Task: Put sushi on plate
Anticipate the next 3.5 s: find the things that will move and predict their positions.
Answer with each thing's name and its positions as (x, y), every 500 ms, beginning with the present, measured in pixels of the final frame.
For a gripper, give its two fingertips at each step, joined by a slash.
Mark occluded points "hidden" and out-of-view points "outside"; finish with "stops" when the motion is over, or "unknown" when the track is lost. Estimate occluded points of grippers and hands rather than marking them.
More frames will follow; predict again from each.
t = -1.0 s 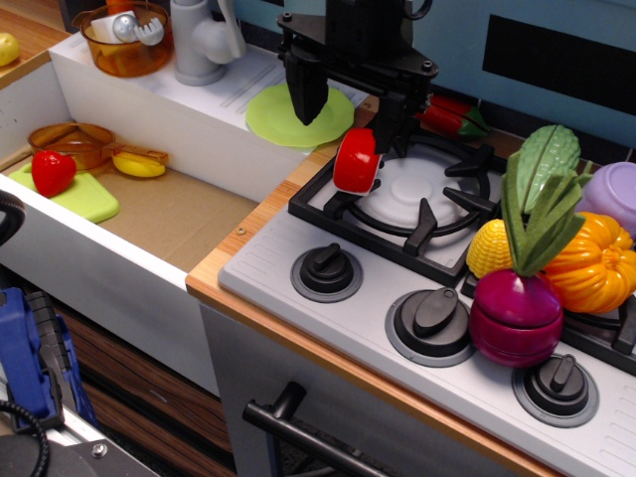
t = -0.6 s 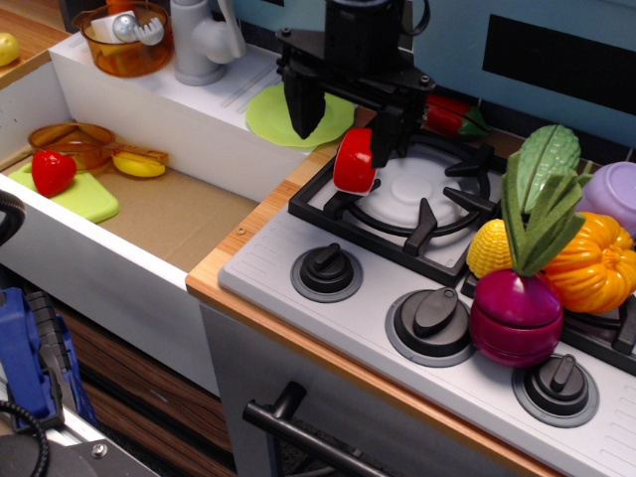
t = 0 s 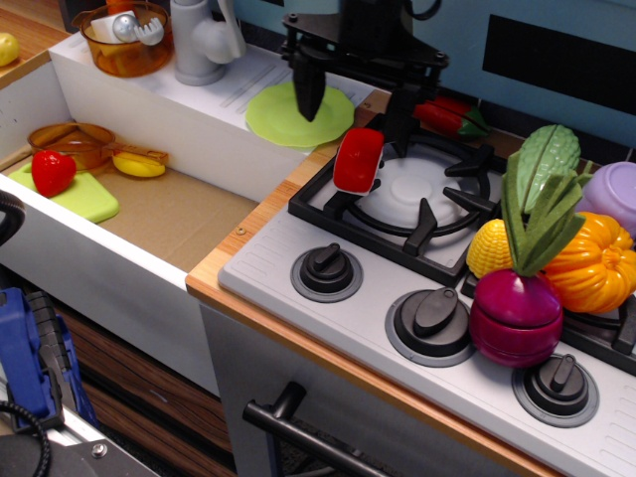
red and white sushi: (358, 162) (358, 162) (355, 161) (326, 153) (263, 96) (273, 98) (283, 99) (283, 99)
black robot gripper: (309, 120)/(392, 143) (317, 132)/(395, 152) (316, 156)/(383, 173) (306, 144)/(352, 160) (250, 87)/(288, 107) (259, 84)/(297, 107) (267, 81)/(305, 107) (267, 85)/(310, 113)

